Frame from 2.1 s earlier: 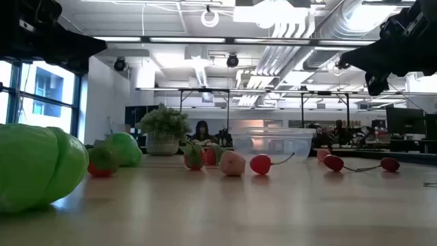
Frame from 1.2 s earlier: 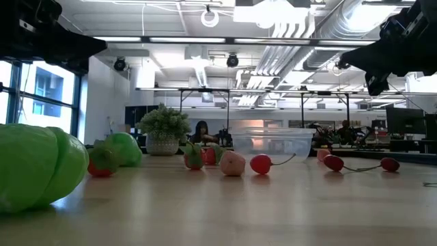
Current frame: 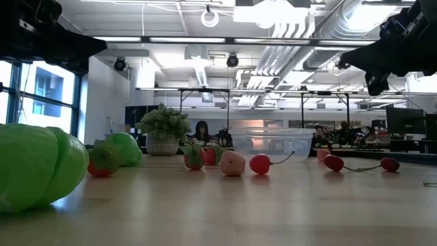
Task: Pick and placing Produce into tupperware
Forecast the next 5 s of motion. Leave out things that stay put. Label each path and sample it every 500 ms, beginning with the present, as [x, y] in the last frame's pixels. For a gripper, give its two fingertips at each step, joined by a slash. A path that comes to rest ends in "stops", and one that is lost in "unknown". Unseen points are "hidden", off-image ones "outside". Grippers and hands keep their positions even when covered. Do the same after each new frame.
robot's left gripper: [105, 38]/[105, 38] [105, 38]/[105, 38] [106, 37]/[105, 37] [102, 0]/outside outside outside [115, 20]/[115, 19] [132, 58]/[132, 58] [142, 46]/[142, 46] [132, 67]/[132, 66] [132, 67]/[132, 67]
robot's right gripper: [342, 59]/[342, 59] [342, 59]/[342, 59] [342, 59]/[342, 59] [342, 45]/[342, 45] [345, 21]/[345, 21] [346, 4]/[346, 4] [307, 38]/[307, 38] [267, 89]/[267, 89] [264, 135]/[264, 135] [260, 144]/[260, 144] [244, 136]/[244, 136]

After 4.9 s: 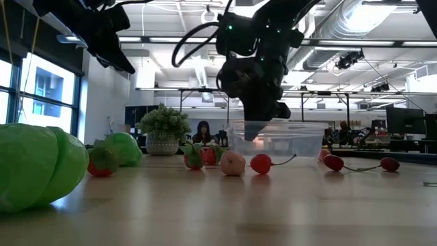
clear plastic container: [277, 143] [266, 143] [243, 141] [232, 141] stops
leafy red strawberry: [212, 155] [208, 155] [193, 156] [186, 156] stops
robot's left gripper: [132, 67]/[132, 67] [132, 67]/[132, 67] [128, 70]/[128, 70] [127, 70]/[127, 70] [128, 70]/[128, 70] [128, 70]/[128, 70] [128, 71]/[128, 71] [131, 68]/[131, 68] [133, 58]/[133, 58] [109, 17]/[109, 17] [106, 22]/[106, 22]
robot's right gripper: [250, 138]/[250, 138] [230, 133]/[230, 133] [195, 125]/[195, 125] [228, 130]/[228, 130] [239, 138]/[239, 138] [232, 138]/[232, 138] [229, 137]/[229, 137] [230, 106]/[230, 106] [282, 15]/[282, 15] outside [311, 69]/[311, 69]

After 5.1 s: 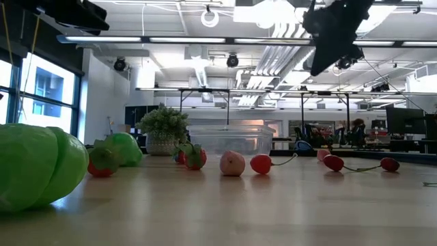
small pink fruit: [324, 155] [324, 155] [324, 155] [324, 155] [324, 155] [323, 152] [321, 146] [319, 141] [284, 78] [255, 62] [245, 102]
green pear: [123, 150] [123, 150] [132, 150] [150, 150] [164, 150] [170, 150] stops
robot's right gripper: [314, 76]/[314, 76] [321, 110]/[321, 110] [319, 146]/[326, 146] [314, 149]/[327, 149] [317, 157]/[331, 156] [320, 162]/[332, 161] [318, 162]/[327, 161] [318, 159]/[325, 158] [271, 80]/[276, 85] [238, 45]/[241, 50] [229, 121]/[233, 123]

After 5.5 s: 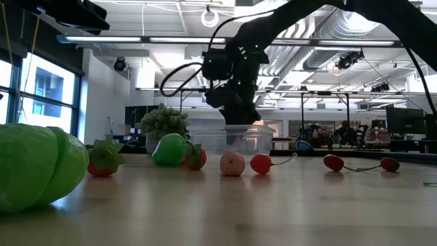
small pink fruit: [236, 141] [234, 146] [232, 150] stops
dark red cherry: [389, 165] [389, 165] [389, 165] [389, 165] [389, 165] [389, 165] [389, 165] [389, 165] [389, 165] [388, 164] [337, 111]
robot's right gripper: [230, 143]/[234, 145] [230, 143]/[234, 144] [232, 140]/[237, 142] [268, 82]/[273, 84] [361, 83]/[362, 92] [392, 127]/[388, 131] [394, 146]/[388, 149] [397, 165]/[390, 166] [395, 172]/[389, 172] [394, 173]/[391, 172] [372, 158]/[371, 158]

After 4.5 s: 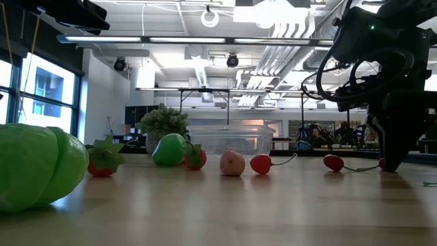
dark red cherry: [388, 164] [340, 114] [290, 61] [254, 47] [247, 112] [246, 138] [242, 147] [239, 154] stops
robot's right gripper: [394, 173]/[391, 172] [375, 160]/[374, 160] [292, 74]/[292, 75] [240, 45]/[241, 46] [239, 125]/[241, 126] [246, 145]/[247, 145] [244, 145]/[246, 146] [240, 143]/[244, 145] [254, 73]/[257, 75] [310, 41]/[313, 46] [346, 101]/[344, 107]

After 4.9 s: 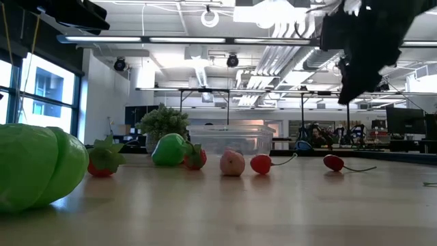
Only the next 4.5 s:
red cherry: [334, 163] [334, 163] [334, 163] [334, 163] [334, 163] [335, 163] [336, 162] [332, 159] [273, 77] [243, 73]
robot's right gripper: [345, 95]/[343, 101] [347, 115]/[346, 122] [335, 143]/[334, 151] [340, 167]/[337, 169] [340, 168]/[334, 169] [333, 165]/[330, 166] [336, 166]/[333, 167] [333, 165]/[332, 166] [269, 80]/[270, 84] [239, 56]/[241, 59]

